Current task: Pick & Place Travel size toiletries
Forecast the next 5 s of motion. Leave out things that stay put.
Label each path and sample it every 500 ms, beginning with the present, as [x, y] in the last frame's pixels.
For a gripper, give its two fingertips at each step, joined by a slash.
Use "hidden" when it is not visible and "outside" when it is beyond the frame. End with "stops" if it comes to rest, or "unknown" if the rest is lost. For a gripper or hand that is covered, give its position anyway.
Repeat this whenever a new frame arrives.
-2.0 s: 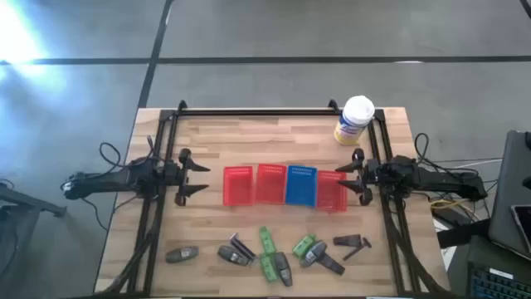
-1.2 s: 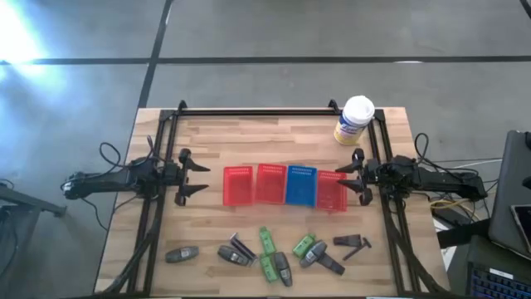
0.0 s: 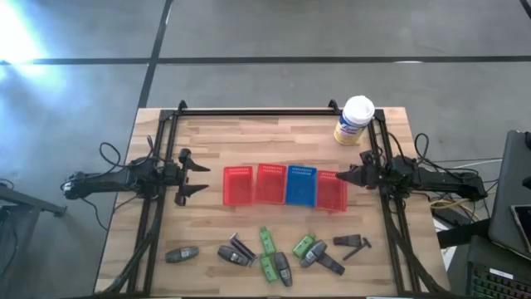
robot's right gripper: [336, 176]/[335, 176] [337, 169]/[336, 169] [339, 161]/[337, 163] [347, 208]/[350, 206] [359, 230]/[360, 225] [367, 262]/[367, 257] [370, 257]/[366, 245] [367, 255]/[363, 246] [367, 257]/[364, 250] [366, 257]/[362, 249] [365, 254]/[361, 244]

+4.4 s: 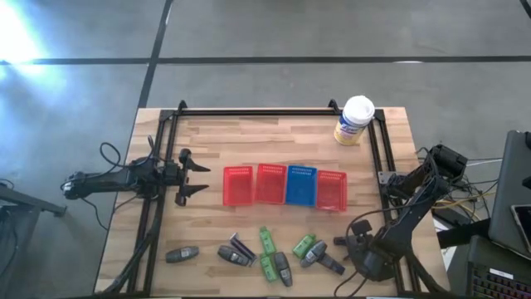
black disposable razor: [358, 248] [358, 248] [358, 248] [355, 248] [353, 250] [346, 235] [341, 193] [333, 189] [330, 191] stops
robot's left gripper: [211, 172]/[210, 186] [211, 172]/[210, 186] [211, 172]/[210, 186] [211, 172]/[210, 186] [211, 172]/[210, 186] [211, 172]/[210, 186] [211, 172]/[210, 186] [211, 172]/[210, 186] [211, 172]/[210, 186] [209, 166]/[208, 180] [204, 155]/[198, 161]
robot's right gripper: [367, 257]/[364, 251] [365, 254]/[361, 244] [365, 250]/[362, 244] [364, 247]/[363, 246] [362, 253]/[362, 252] [354, 239]/[354, 238] [338, 199]/[339, 199] [333, 196]/[335, 196] [329, 195]/[335, 196] [324, 194]/[329, 192] [319, 192]/[324, 191]

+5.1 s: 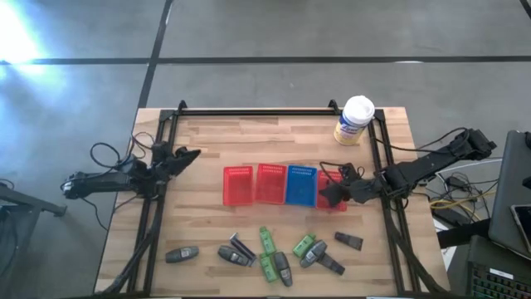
gray toiletry bottle: [182, 254] [182, 254] [182, 254] [182, 254] [182, 254] [182, 254] [185, 250] [199, 230] [213, 210] [235, 178] [241, 185]
robot's left gripper: [203, 152]/[198, 157] [198, 138]/[195, 139] [221, 159]/[219, 161] [212, 201]/[215, 212] [191, 244]/[191, 258] [184, 248]/[187, 264] [181, 247]/[185, 266] [180, 249]/[180, 264] [196, 232]/[202, 241] [235, 180]/[243, 180] [236, 188]/[250, 188]

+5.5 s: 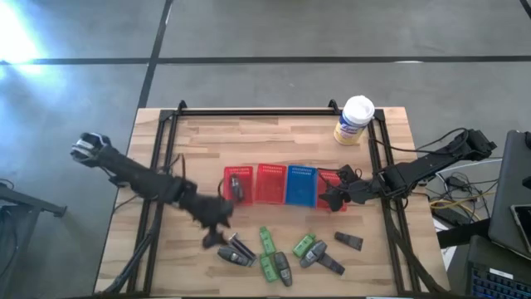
gray toiletry bottle: [233, 255] [233, 255] [233, 255] [233, 255] [231, 247] [232, 193] stops
robot's left gripper: [231, 228]/[230, 245] [232, 240]/[225, 260] [236, 246]/[229, 265] [230, 248]/[227, 260] [225, 242]/[226, 254] [228, 191]/[238, 192] [228, 191]/[241, 190] [242, 224]/[243, 239] [245, 244]/[242, 256] [244, 244]/[240, 255] [240, 243]/[237, 254]

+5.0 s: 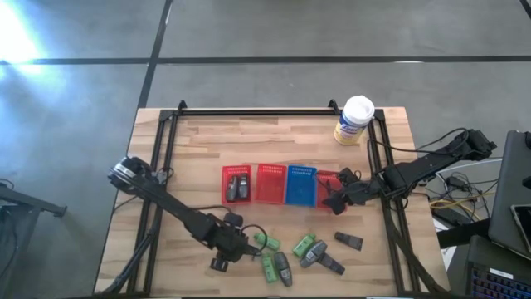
black disposable razor: [243, 244] [243, 244] [245, 243] [243, 240] [241, 238] hidden hidden hidden [252, 222] [274, 185] [297, 189]
black disposable razor: [246, 249] [246, 249] [246, 253] [248, 256] stops
green toiletry bottle: [267, 241] [267, 241] [267, 241] [267, 241] [267, 241] [267, 241] [267, 241] [278, 247] stops
robot's left gripper: [240, 243]/[237, 254] [239, 244]/[237, 251] [238, 248]/[238, 249] [248, 220]/[248, 220] [240, 230]/[242, 236] [236, 227]/[245, 239] [234, 237]/[241, 247] [238, 240]/[239, 241] [244, 226]/[245, 227] [273, 189]/[273, 189] [298, 189]/[298, 190]
robot's right gripper: [323, 202]/[331, 197] [323, 202]/[331, 197] [324, 202]/[331, 197] [314, 203]/[318, 197] [316, 203]/[321, 197] [318, 205]/[324, 198] [320, 207]/[326, 200] [321, 207]/[326, 200] [316, 207]/[321, 200] [307, 192]/[306, 185] [295, 192]/[295, 184]

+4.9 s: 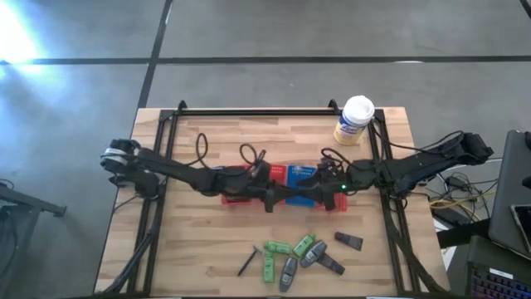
black disposable razor: [296, 189] [299, 189] [312, 191] [325, 193] [331, 194] [328, 194] stops
black disposable razor: [249, 260] [249, 260] [249, 260] [249, 260] [249, 260] [249, 260] [249, 260] hidden hidden hidden [254, 243]
robot's left gripper: [295, 189]/[295, 189] [298, 190]/[298, 191] [298, 188]/[299, 190] [280, 193]/[284, 199] [252, 176]/[258, 183] [244, 195]/[247, 204] [233, 224]/[238, 232] [241, 260]/[245, 270] [245, 260]/[250, 270] [244, 261]/[245, 262] [249, 253]/[250, 254]
robot's right gripper: [296, 192]/[296, 184] [295, 189]/[295, 182] [295, 185]/[295, 184] [307, 186]/[307, 185] [330, 191]/[333, 191] [329, 190]/[337, 190] [327, 195]/[337, 190] [333, 210]/[343, 199] [333, 209]/[344, 197] [334, 208]/[343, 198] [332, 209]/[340, 200]

